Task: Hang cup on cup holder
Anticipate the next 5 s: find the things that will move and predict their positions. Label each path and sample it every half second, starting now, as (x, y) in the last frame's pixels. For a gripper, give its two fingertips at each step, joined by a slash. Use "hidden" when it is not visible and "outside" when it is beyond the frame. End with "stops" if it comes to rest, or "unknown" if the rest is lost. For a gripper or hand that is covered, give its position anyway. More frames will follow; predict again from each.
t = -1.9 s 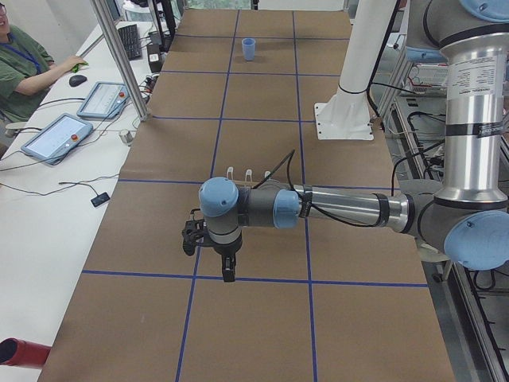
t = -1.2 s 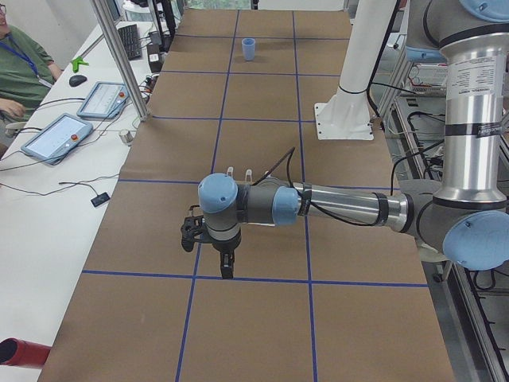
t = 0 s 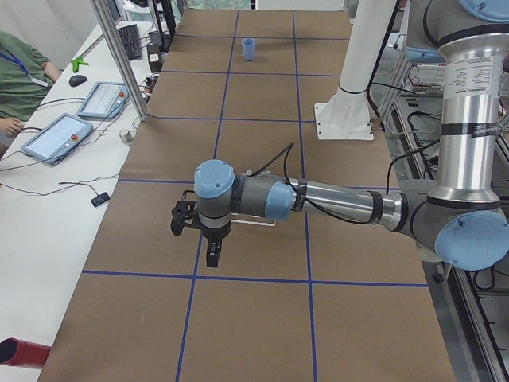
robot's right gripper: (253, 9)/(254, 2) (247, 8)/(247, 0) (245, 11)/(244, 4) (248, 21)/(245, 16) (250, 32)/(246, 27) (247, 38)/(244, 33) (248, 40)/(244, 35) (250, 45)/(247, 40) (251, 47)/(247, 42) (248, 44)/(248, 43) (244, 36)/(244, 36)

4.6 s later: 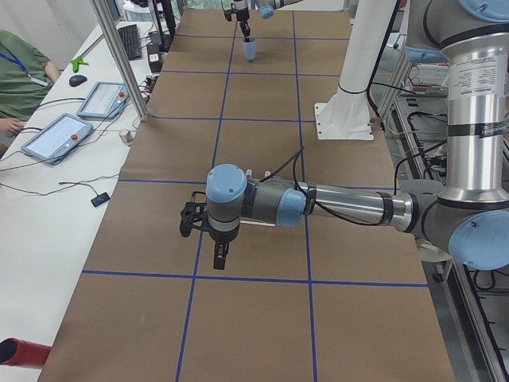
light blue cup: (249, 49) (245, 40) (243, 37) (242, 34) (246, 30) (253, 27) (261, 24) (267, 22) (269, 19) (272, 16) (273, 15)
robot's left gripper: (220, 264)/(225, 236) (216, 256)/(222, 229) (208, 213)/(219, 188) (205, 160)/(215, 138) (214, 116)/(222, 93) (240, 87)/(245, 65) (259, 65)/(260, 42) (266, 50)/(264, 27) (269, 42)/(265, 19) (273, 36)/(268, 13) (274, 35)/(270, 13)
robot's right gripper: (248, 43)/(247, 43) (244, 35)/(243, 35) (241, 33)/(240, 33) (242, 32)/(241, 32) (246, 29)/(246, 30) (253, 28)/(253, 28) (262, 30)/(262, 30) (266, 29)/(266, 30) (269, 26)/(269, 26) (271, 25)/(271, 26) (274, 22)/(273, 22)

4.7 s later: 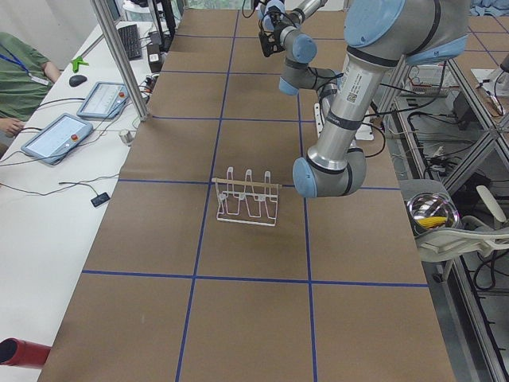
light blue cup: (273, 15) (274, 15) (275, 15) (276, 15) (276, 15) (271, 19) (256, 31) (241, 43) (232, 64) (228, 88) (228, 109)
robot's left gripper: (274, 36)/(269, 13) (275, 35)/(270, 13) (277, 34)/(272, 12) (277, 32)/(273, 14) (278, 29)/(274, 13) (275, 30)/(272, 13) (261, 39)/(258, 22) (237, 57)/(235, 39) (226, 69)/(226, 53) (225, 88)/(227, 74) (229, 119)/(233, 107)
robot's right gripper: (273, 23)/(272, 24) (274, 22)/(274, 23) (275, 23)/(274, 24) (275, 22)/(274, 25) (276, 14)/(271, 33) (275, 15)/(270, 33) (257, 13)/(253, 28) (229, 15)/(226, 20) (219, 10)/(218, 7) (233, 12)/(231, 4) (247, 12)/(244, 4)

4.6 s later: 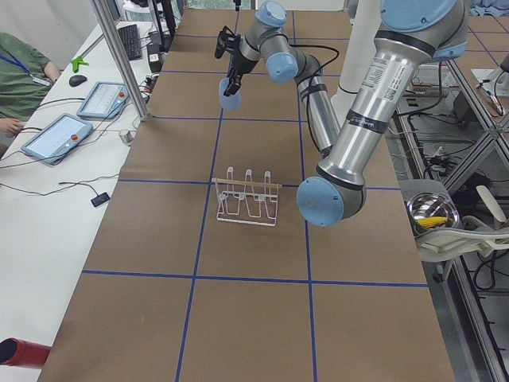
light blue cup: (229, 94) (228, 113) (227, 132) (226, 147) (227, 153) (227, 159) (228, 165) (229, 170) (230, 176) (230, 178) hidden
robot's left gripper: (226, 94)/(228, 81) (230, 123)/(233, 111) (225, 137)/(228, 126) (218, 146)/(222, 135) (216, 154)/(220, 143) (219, 159)/(222, 148) (222, 161)/(225, 150) (220, 166)/(223, 155) (221, 170)/(225, 156) (223, 166)/(228, 150) (209, 190)/(219, 172)
robot's right gripper: (237, 12)/(234, 4) (249, 12)/(246, 4) (251, 12)/(249, 5) (252, 11)/(249, 4) (251, 11)/(249, 4) (250, 11)/(248, 3) (250, 11)/(248, 3) (250, 11)/(248, 3) (250, 10)/(248, 3) (250, 9)/(247, 2) (250, 6)/outside

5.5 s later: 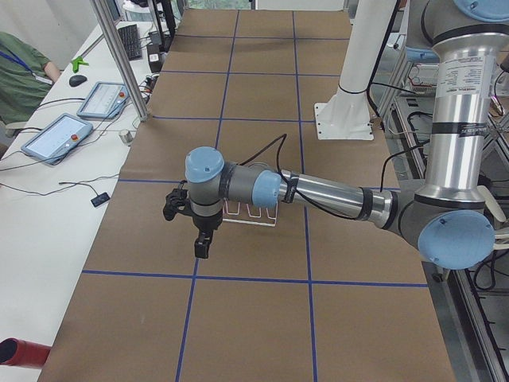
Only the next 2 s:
robot's left gripper: (205, 256)/(214, 231) (210, 287)/(218, 259) (209, 284)/(217, 256) stops

